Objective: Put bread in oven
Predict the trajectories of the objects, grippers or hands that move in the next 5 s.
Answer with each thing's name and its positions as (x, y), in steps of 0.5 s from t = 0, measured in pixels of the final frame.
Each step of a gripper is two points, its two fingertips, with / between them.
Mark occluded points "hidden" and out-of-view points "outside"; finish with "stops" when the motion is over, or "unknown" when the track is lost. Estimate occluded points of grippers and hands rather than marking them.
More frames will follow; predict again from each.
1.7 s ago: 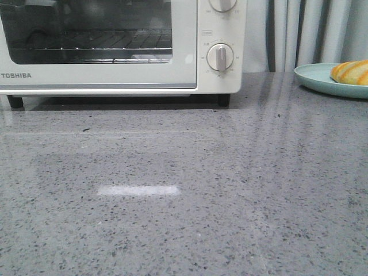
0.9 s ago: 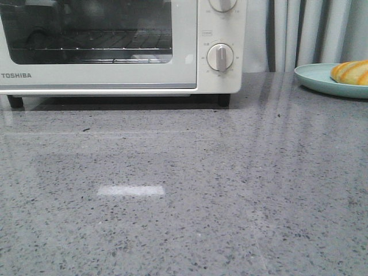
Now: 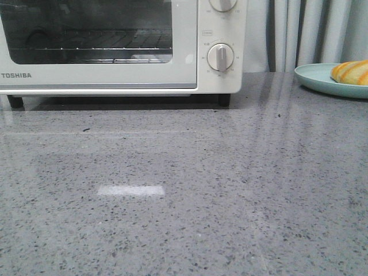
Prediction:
oven door with glass window: (98, 41) (98, 41) (98, 41) (98, 41) (98, 41) (98, 41) (98, 46) (99, 53) (98, 70) (97, 93) (95, 117)

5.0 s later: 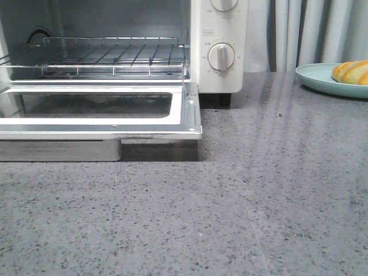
golden croissant: (355, 73) (355, 73) (355, 73) (356, 72) (357, 71) hidden hidden (68, 20) (87, 34) (93, 40) (93, 41)
right gripper: outside outside (355, 66)/(367, 59) (361, 74)/(367, 64) (365, 81)/(367, 69) outside outside (79, 20)/(100, 10) (87, 36)/(114, 22) outside outside

